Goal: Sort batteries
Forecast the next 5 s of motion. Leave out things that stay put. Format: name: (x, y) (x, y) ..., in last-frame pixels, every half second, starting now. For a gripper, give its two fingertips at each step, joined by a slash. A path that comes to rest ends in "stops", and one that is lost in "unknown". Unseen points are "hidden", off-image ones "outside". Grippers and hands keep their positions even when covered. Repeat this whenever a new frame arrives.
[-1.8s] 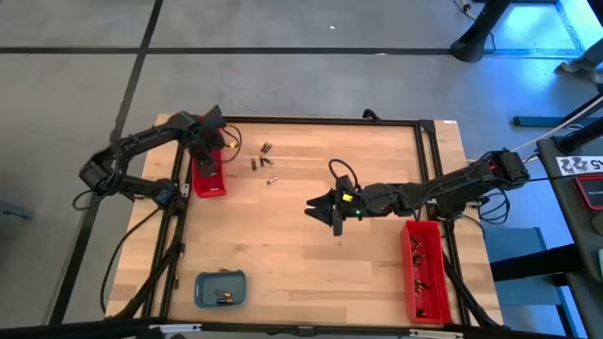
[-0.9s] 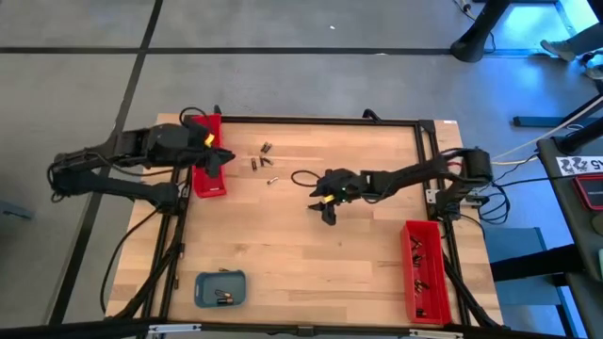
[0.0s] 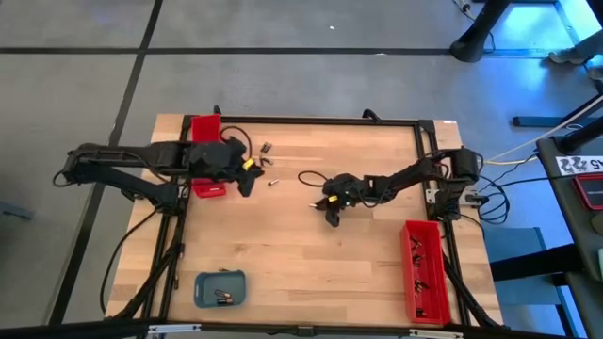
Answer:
silver battery: (314, 205) (310, 193) (302, 171) (301, 167) (303, 167) (303, 167) (292, 162) hidden hidden hidden hidden
robot's left gripper: (261, 168)/(264, 171) (277, 164)/(279, 168) (305, 164)/(304, 179) (305, 163)/(304, 174) (305, 165)/(304, 170) (305, 167)/(305, 169) (291, 156)/(291, 158) (217, 121)/(218, 122) (206, 144)/(206, 144) (209, 152)/(209, 153) (210, 158)/(210, 160)
robot's right gripper: (322, 214)/(322, 213) (313, 194)/(313, 193) (306, 176)/(306, 175) (306, 168)/(306, 167) (306, 168)/(306, 167) (306, 169)/(306, 167) (310, 187)/(313, 176) (309, 184)/(312, 174) (308, 183)/(311, 174) (308, 181)/(312, 173) (307, 176)/(311, 169)

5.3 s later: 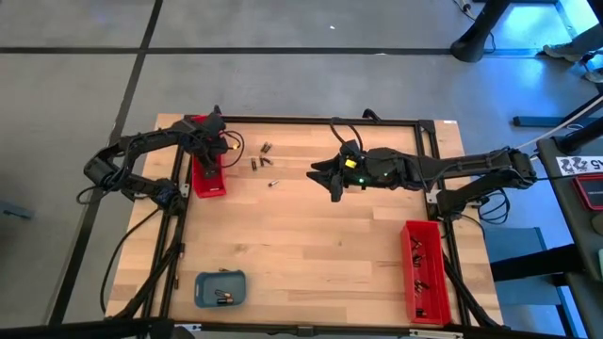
robot's left gripper: (208, 158)/(210, 163) (201, 147)/(205, 156) (216, 135)/(223, 141) (240, 123)/(245, 131) (265, 160)/(272, 166) (273, 178)/(280, 185) (270, 179)/(276, 186) (277, 179)/(282, 186) (275, 184)/(277, 187) (277, 186)/(277, 187) (281, 161)/(281, 162)
robot's right gripper: (307, 173)/(312, 165) (308, 167)/(314, 160) (302, 161)/(306, 152) (291, 175)/(291, 164) (291, 177)/(292, 167) (313, 179)/(314, 169) (316, 182)/(318, 173) (332, 183)/(334, 174) (331, 180)/(334, 173) (331, 179)/(334, 172) (327, 175)/(331, 168)

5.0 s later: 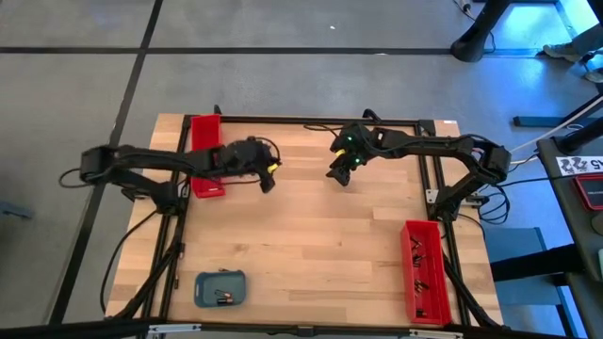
robot's left gripper: (281, 161)/(281, 162) (226, 147)/(226, 148) (210, 162)/(210, 163) (212, 157)/(212, 158) (213, 156)/(213, 157) (220, 159)/(220, 160) (224, 159)/(225, 160) (224, 164)/(225, 166) (222, 156)/(227, 164) (226, 137)/(234, 145) (249, 152)/(255, 157)
robot's right gripper: (327, 175)/(331, 168) (319, 168)/(323, 160) (317, 166)/(321, 159) (316, 165)/(321, 160) (313, 170)/(318, 163) (311, 171)/(316, 164) (311, 171)/(316, 164) (311, 171)/(316, 164) (311, 171)/(316, 164) (308, 168)/(312, 161) (305, 157)/(310, 150)

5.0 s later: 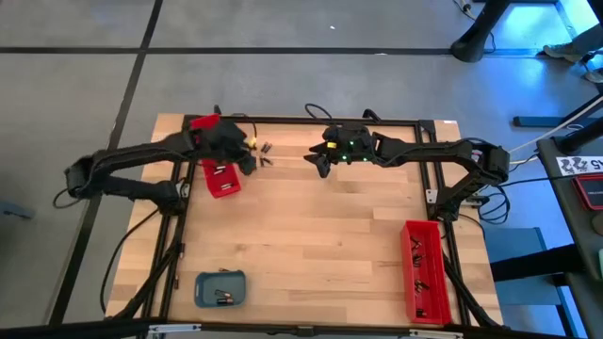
silver battery: (219, 171) hidden (207, 176) stops
silver battery: (226, 186) (219, 189) (207, 191) (206, 189) (206, 189) (206, 189) (206, 189) hidden hidden (206, 189) (206, 189)
robot's left gripper: (249, 152)/(255, 157) (232, 177)/(236, 181) (255, 160)/(258, 164) (253, 164)/(264, 166) (247, 160)/(259, 160) (247, 165)/(257, 165) (251, 166)/(253, 166) (268, 157)/(270, 158) (250, 229)/(250, 231) (219, 280)/(219, 283) (225, 283)/(224, 286)
robot's right gripper: (305, 157)/(310, 150) (305, 157)/(310, 150) (304, 161)/(309, 154) (314, 167)/(318, 159) (317, 171)/(321, 162) (319, 172)/(322, 163) (319, 172)/(323, 163) (324, 165)/(327, 156) (314, 170)/(319, 162) (311, 186)/(317, 179) (314, 195)/(320, 188)

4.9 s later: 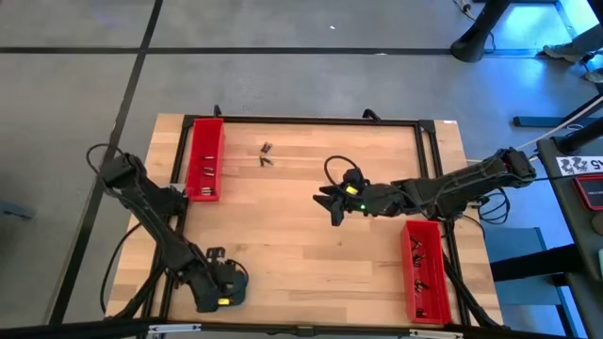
black and copper battery: hidden hidden (229, 258) (233, 249) (236, 244) hidden hidden hidden hidden hidden hidden
robot's left gripper: (225, 284)/(224, 288) (218, 277)/(219, 286) (218, 262)/(222, 271) (213, 228)/(215, 233) (220, 224)/(221, 238) (234, 231)/(231, 243) (228, 229)/(227, 240) (200, 228)/(203, 238) (185, 239)/(188, 254) (181, 240)/(183, 256) (188, 246)/(191, 261)

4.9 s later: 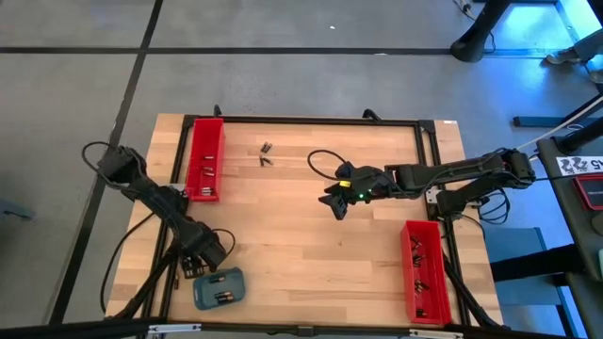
robot's left gripper: (186, 247)/(188, 262) (187, 247)/(190, 263) (190, 258)/(198, 272) (190, 261)/(195, 269) (191, 261)/(192, 262) (215, 249)/(217, 251) (230, 274)/(230, 275) (218, 286)/(218, 289) (224, 281)/(224, 287) (226, 267)/(230, 279) (254, 204)/(261, 211)
robot's right gripper: (319, 199)/(325, 191) (319, 198)/(325, 190) (319, 198)/(325, 190) (319, 198)/(325, 190) (319, 200)/(325, 193) (324, 198)/(328, 189) (324, 193)/(329, 184) stops

